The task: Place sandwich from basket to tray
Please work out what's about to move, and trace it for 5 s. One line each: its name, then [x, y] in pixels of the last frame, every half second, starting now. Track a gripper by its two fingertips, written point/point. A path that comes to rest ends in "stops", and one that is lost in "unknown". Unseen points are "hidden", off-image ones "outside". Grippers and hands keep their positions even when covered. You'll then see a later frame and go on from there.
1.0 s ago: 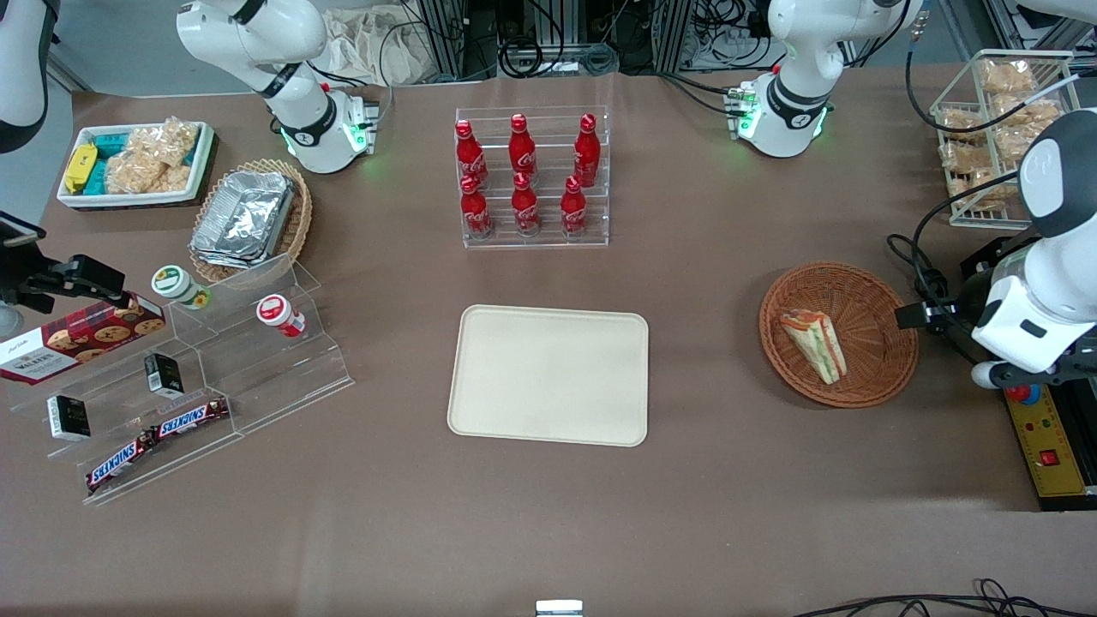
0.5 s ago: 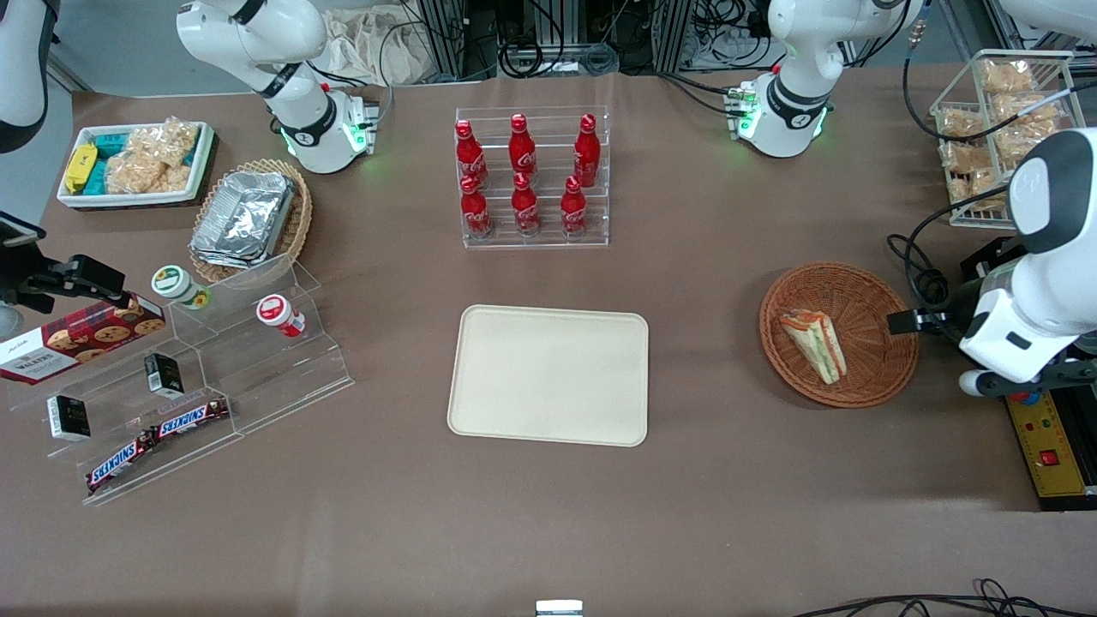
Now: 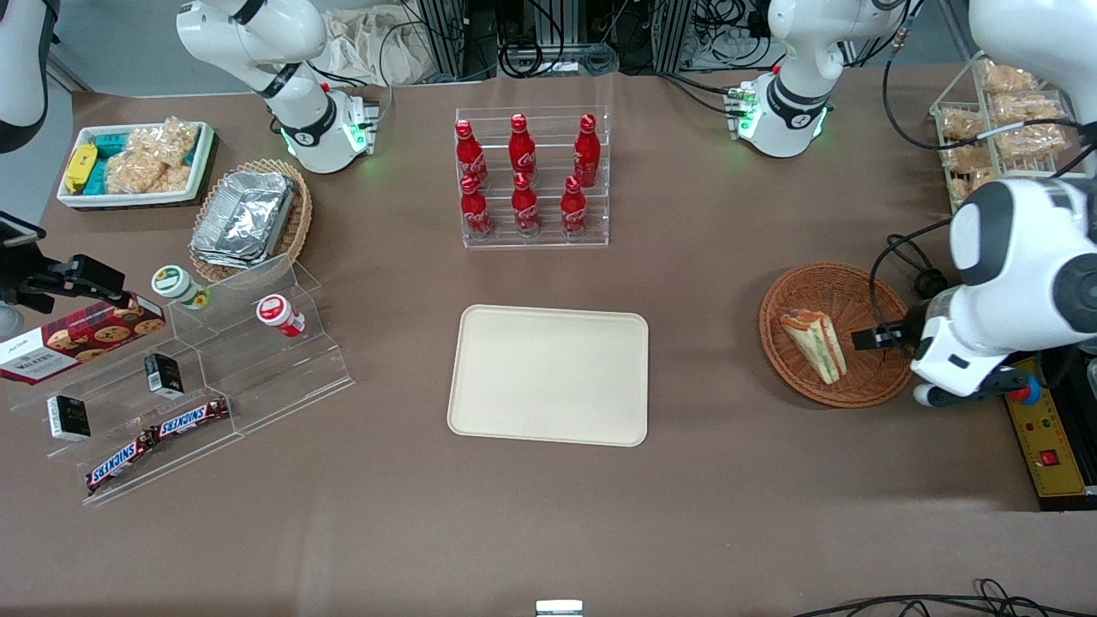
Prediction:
wrapped triangular sandwich: [816, 343] [816, 343] [816, 343] [817, 342] [821, 339] [782, 346] [714, 360] [646, 375] [619, 375] stops
gripper: [860, 346]/[914, 333] [831, 364]/[875, 342] [811, 366]/[849, 342] [807, 358]/[833, 342] [820, 346]/[829, 341] [785, 350]/[793, 347] [690, 374]/[698, 373] [626, 381]/[634, 382] [609, 374]/[631, 376] [613, 370]/[662, 365] [691, 364]/[746, 357]

